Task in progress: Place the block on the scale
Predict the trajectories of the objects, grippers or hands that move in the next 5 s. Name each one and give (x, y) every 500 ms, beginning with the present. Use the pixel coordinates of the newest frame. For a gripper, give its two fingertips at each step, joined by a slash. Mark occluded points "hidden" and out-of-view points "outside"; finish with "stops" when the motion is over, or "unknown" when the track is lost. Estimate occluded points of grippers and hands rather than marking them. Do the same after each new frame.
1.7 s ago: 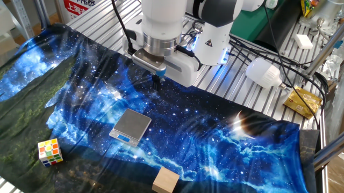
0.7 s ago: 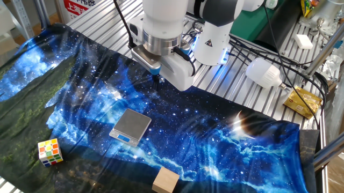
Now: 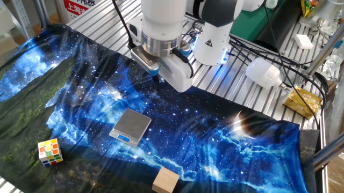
gripper: (158, 89)/(158, 89) (158, 88)/(158, 88) (158, 89)/(158, 89) (158, 89)/(158, 89) (158, 89)/(158, 89) (158, 89)/(158, 89) (158, 89)/(158, 89) (158, 89)/(158, 89) (160, 90)/(160, 90) (168, 96)/(168, 96) (172, 109)/(172, 109)

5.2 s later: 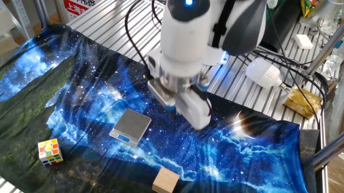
gripper: (174, 117)/(174, 117) (174, 128)/(174, 128) (176, 133)/(176, 133) (176, 133)/(176, 133) (176, 133)/(176, 133) (177, 136)/(177, 136) (178, 149)/(178, 149) (179, 157)/(179, 157) (178, 168)/(178, 168) (174, 172)/(174, 172) (170, 175)/(170, 175)

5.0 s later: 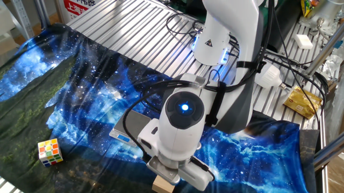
gripper: (170, 174)/(170, 174) (168, 179)/(168, 179) (166, 179)/(166, 179) (166, 179)/(166, 179) (166, 179)/(166, 179) (166, 179)/(166, 179) (166, 179)/(166, 179) (154, 173)/(178, 188) stops

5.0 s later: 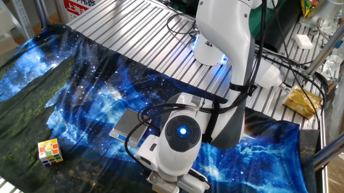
wooden block: (166, 181) (166, 181) (166, 180) (165, 177) (161, 170) (157, 164) (155, 161) (154, 160) (154, 158) (155, 156) (152, 150)
gripper: (155, 176)/(178, 190) (155, 176)/(178, 190) (159, 178)/(175, 187) (159, 171)/(175, 181) (155, 162)/(171, 173) (151, 155)/(166, 165) (148, 152)/(163, 162) (148, 152)/(162, 163) (149, 151)/(162, 163) (149, 150)/(163, 162) (149, 143)/(163, 155)

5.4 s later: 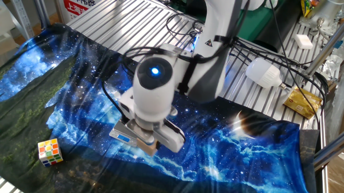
wooden block: (148, 143) (142, 135) (135, 127) (132, 123) (132, 120) (132, 120) (131, 121) stops
gripper: (144, 137)/(158, 147) (137, 129)/(151, 138) (130, 120)/(144, 128) (125, 117)/(140, 124) (126, 115)/(141, 121) (126, 115)/(141, 122) (125, 116)/(140, 122) (125, 116)/(140, 123) (125, 116)/(140, 123) (125, 116)/(140, 123) (122, 115)/(143, 125)

